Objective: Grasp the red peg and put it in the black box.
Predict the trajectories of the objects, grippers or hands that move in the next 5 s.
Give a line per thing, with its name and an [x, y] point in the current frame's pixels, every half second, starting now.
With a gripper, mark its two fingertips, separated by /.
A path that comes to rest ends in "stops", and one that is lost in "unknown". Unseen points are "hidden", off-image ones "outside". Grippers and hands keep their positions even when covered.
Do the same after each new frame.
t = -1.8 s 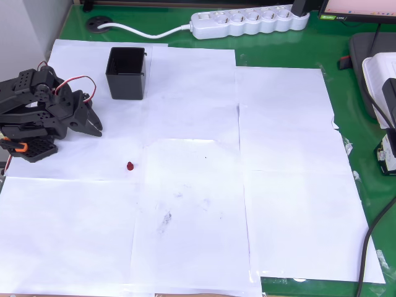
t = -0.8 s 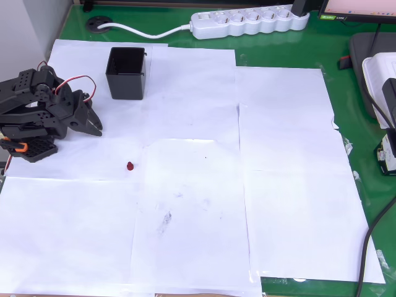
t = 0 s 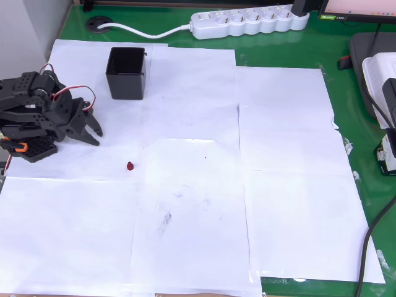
black robot gripper: [99, 145]/[102, 135] [106, 154]/[108, 147] [106, 161]/[107, 154] [108, 166]/[109, 160] [113, 171]/[115, 165] [120, 177]/[122, 172] [117, 193]/[121, 186] [127, 202]/[130, 196] [132, 205]/[136, 199] [135, 207]/[139, 201] [122, 198]/[126, 192]

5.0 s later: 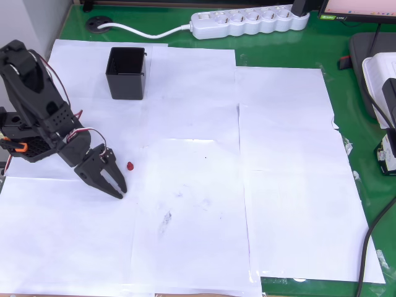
red peg: [130, 166] [130, 166] [130, 166] [132, 166] [139, 168] [146, 171] [156, 175] [165, 178] [171, 180] [175, 181] [175, 181]
black robot gripper: [122, 198]/[126, 192] [120, 183]/[123, 177] [122, 172]/[124, 166] [129, 170]/[132, 164] [136, 171]/[138, 166] [144, 174]/[146, 169] [152, 179]/[155, 172] [162, 181]/[165, 176] [167, 183]/[170, 177] [171, 184]/[174, 178] [173, 186]/[178, 174]

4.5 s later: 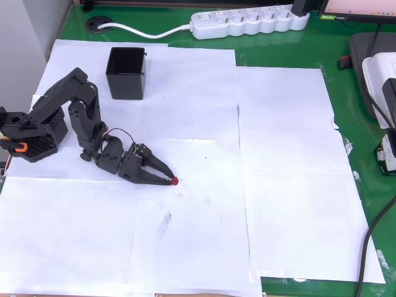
red peg: [175, 181] [175, 181] [175, 181] [175, 181] [174, 181] [174, 181] [173, 182] [173, 182] [173, 182] [173, 183] [179, 154]
black robot gripper: [171, 184]/[174, 178] [173, 186]/[178, 174] [175, 187]/[182, 169] [177, 189]/[185, 166] [177, 188]/[183, 173] [178, 188]/[181, 179] [178, 188]/[182, 177] [177, 189]/[184, 171] [175, 189]/[180, 176] [173, 188]/[176, 181] [179, 159]/[182, 151]

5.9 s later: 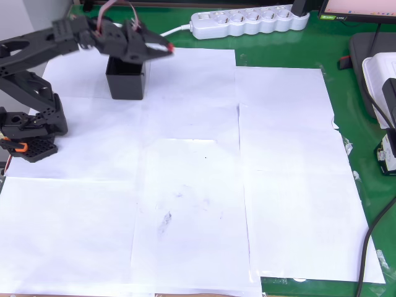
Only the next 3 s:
red peg: [170, 48] [118, 45] [124, 55] [131, 60] hidden hidden hidden
black robot gripper: [173, 53]/[171, 45] [118, 52]/[118, 45] [123, 61]/[124, 54] [129, 66]/[130, 58] [129, 61]/[131, 49] [140, 52]/[140, 44] [145, 108]/[147, 100]

